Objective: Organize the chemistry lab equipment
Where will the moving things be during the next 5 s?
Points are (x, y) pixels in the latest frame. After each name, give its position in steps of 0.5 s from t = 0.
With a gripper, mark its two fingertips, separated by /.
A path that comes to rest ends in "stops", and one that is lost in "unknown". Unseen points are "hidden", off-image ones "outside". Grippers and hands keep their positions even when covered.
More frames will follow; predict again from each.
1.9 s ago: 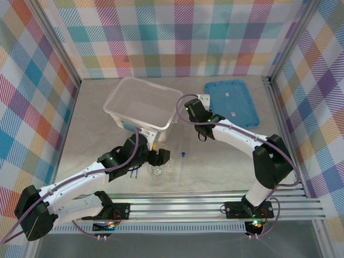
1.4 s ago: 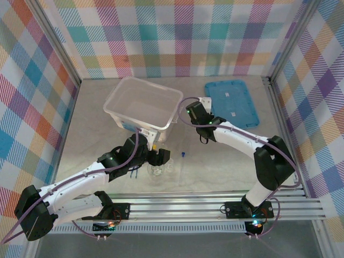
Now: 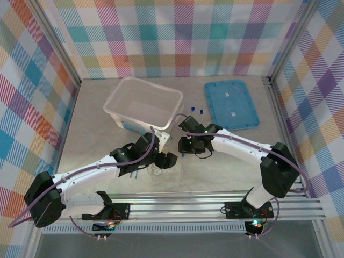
blue-capped test tube: (182, 168) (182, 168) (182, 168) (182, 168) (182, 168) (182, 168) (188, 159) (191, 149) (188, 144) (185, 140) (183, 139)
robot's left gripper: (164, 151)/(176, 157) (151, 151)/(164, 157) (149, 153)/(162, 158) (148, 154)/(161, 159) (148, 153)/(161, 159) (149, 154)/(162, 159) (158, 150)/(170, 156) (172, 150)/(182, 154) (180, 150)/(189, 153) (185, 149)/(191, 151) (185, 150)/(190, 151)
robot's right gripper: (182, 149)/(190, 149) (179, 154)/(187, 155) (179, 158)/(187, 158) (181, 159)/(187, 159) (184, 158)/(188, 158) (185, 158)/(188, 157) (189, 144)/(192, 144) (191, 134)/(194, 134) (187, 129)/(190, 129) (185, 126)/(188, 127) (184, 125)/(187, 126)

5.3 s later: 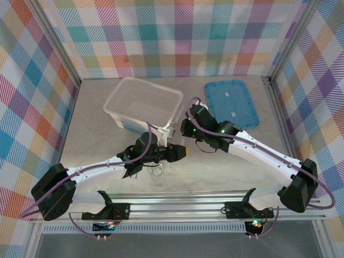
blue-capped test tube: (183, 139) (182, 138) (180, 138) (177, 137) (175, 137) (174, 138) (174, 139) (175, 140) hidden hidden hidden
robot's left gripper: (184, 149)/(188, 150) (184, 148)/(186, 148) (179, 149)/(180, 150) (173, 150)/(175, 151) (173, 150)/(174, 151) (172, 150)/(174, 151) (172, 151)/(174, 152) (172, 151)/(174, 153) (165, 146)/(175, 152) (161, 147)/(173, 152) (160, 146)/(172, 151)
robot's right gripper: (184, 125)/(187, 126) (184, 124)/(187, 125) (183, 123)/(192, 125) (185, 122)/(193, 124) (176, 127)/(183, 129) (173, 130)/(178, 132) (171, 132)/(175, 133) (172, 133)/(174, 134) (187, 125)/(189, 125) (210, 119)/(213, 119) (212, 115)/(215, 115)

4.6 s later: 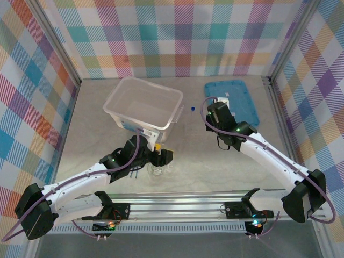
robot's left gripper: (161, 147)/(172, 152) (160, 146)/(172, 151) (158, 146)/(170, 151) (158, 148)/(170, 152) (158, 147)/(169, 151) (157, 147)/(169, 151) (157, 147)/(169, 151) (154, 148)/(166, 152) (147, 146)/(159, 149) (148, 155)/(159, 159) (147, 161)/(158, 165)
robot's right gripper: (212, 118)/(215, 118) (211, 114)/(214, 114) (209, 116)/(211, 116) (208, 118)/(210, 118) (208, 119)/(210, 119) (207, 120)/(211, 120) (206, 120)/(211, 120) (206, 114)/(216, 114) (200, 111)/(211, 110) (194, 140)/(202, 138) (192, 144)/(200, 142)

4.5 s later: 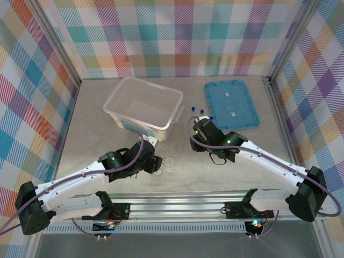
clear glass flask: (156, 169) (156, 169) (156, 169) (156, 169) (156, 169) (156, 169) (154, 157) (151, 136) (148, 116) (154, 109) (160, 108)
robot's left gripper: (148, 155)/(159, 160) (147, 161)/(158, 165) (150, 164)/(158, 167) (152, 165)/(158, 167) (153, 164)/(159, 167) (154, 164)/(158, 166) (151, 164)/(154, 165) (143, 147)/(147, 148) (142, 113)/(147, 114) (150, 104)/(154, 104) (157, 101)/(161, 102)

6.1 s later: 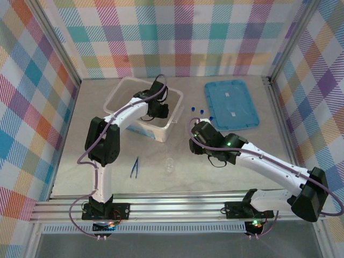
robot's left gripper: (161, 113)/(164, 114) (162, 115)/(165, 116) (165, 112)/(168, 113) (164, 114)/(168, 115) (161, 113)/(169, 115) (154, 100)/(164, 102) (154, 131)/(163, 135) (160, 153)/(170, 158) (166, 159)/(175, 165) stops
robot's right gripper: (193, 143)/(200, 142) (192, 143)/(200, 142) (193, 144)/(200, 143) (193, 144)/(200, 143) (193, 144)/(200, 143) (190, 145)/(200, 143) (189, 145)/(200, 143) (188, 146)/(201, 144) (190, 146)/(204, 145) stops

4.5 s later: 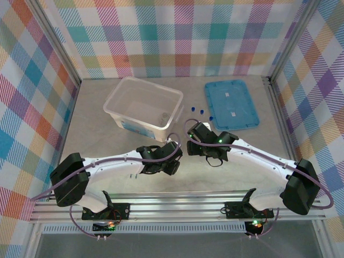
robot's left gripper: (165, 160)/(174, 165) (167, 160)/(173, 163) (167, 159)/(172, 162) (167, 159)/(172, 162) (171, 141)/(177, 144) (155, 107)/(161, 109) (150, 107)/(156, 108) (148, 113)/(153, 114) (150, 117)/(155, 118) (151, 120)/(156, 121) (150, 120)/(158, 122)

